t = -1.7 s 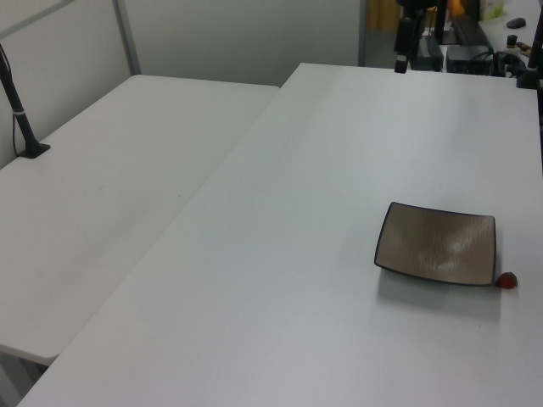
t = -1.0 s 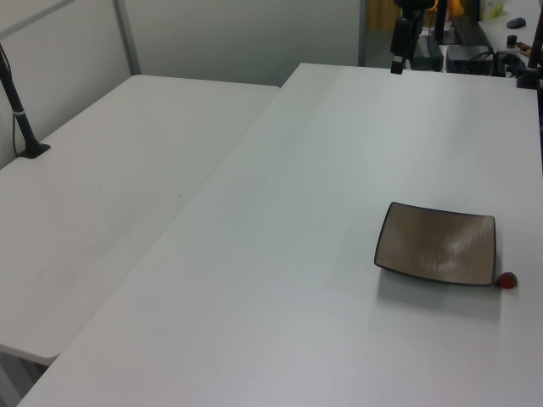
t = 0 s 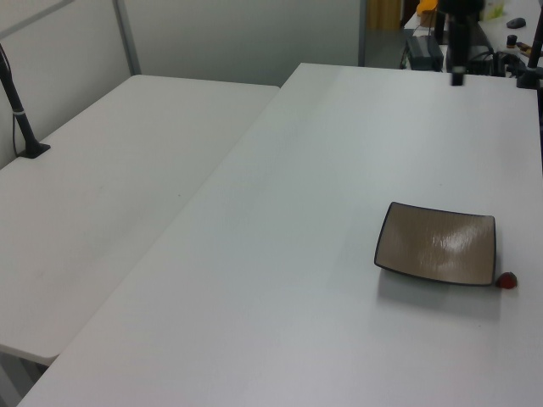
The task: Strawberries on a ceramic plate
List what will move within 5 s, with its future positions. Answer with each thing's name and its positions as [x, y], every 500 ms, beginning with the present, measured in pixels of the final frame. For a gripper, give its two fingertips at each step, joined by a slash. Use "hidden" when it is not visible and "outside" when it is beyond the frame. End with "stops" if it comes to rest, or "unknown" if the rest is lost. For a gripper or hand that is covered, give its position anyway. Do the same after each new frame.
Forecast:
gripper: [458, 70]/[460, 86] [505, 115]/[520, 137] [528, 155]/outside [526, 190]/outside [527, 223]/outside [520, 243]/[541, 277] [514, 263]/[533, 297] [514, 265]/[531, 298] [509, 267]/[523, 296] [511, 275]/[522, 297] [511, 276]/[519, 294]

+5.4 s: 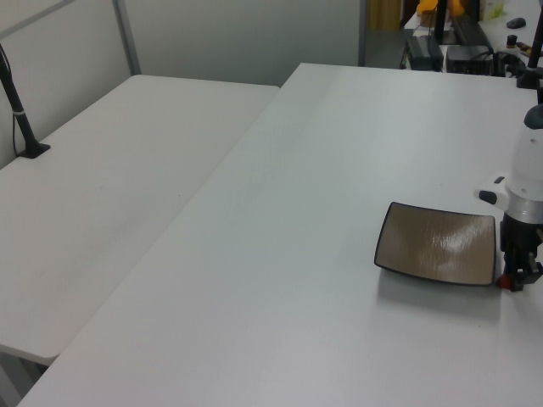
red strawberry: [507, 282] [509, 281] [524, 272] [522, 238] [487, 205] [454, 202] [434, 222] [428, 241] [426, 249] stops
gripper: [511, 278]/[518, 292] [512, 279]/[518, 291] [531, 269]/[538, 281] [533, 236]/[541, 247] [492, 193]/[497, 202] [455, 200]/[458, 208] [439, 221]/[441, 229] [433, 239]/[434, 247] [429, 228]/[433, 248] [399, 146]/[396, 166] [406, 70]/[396, 83]

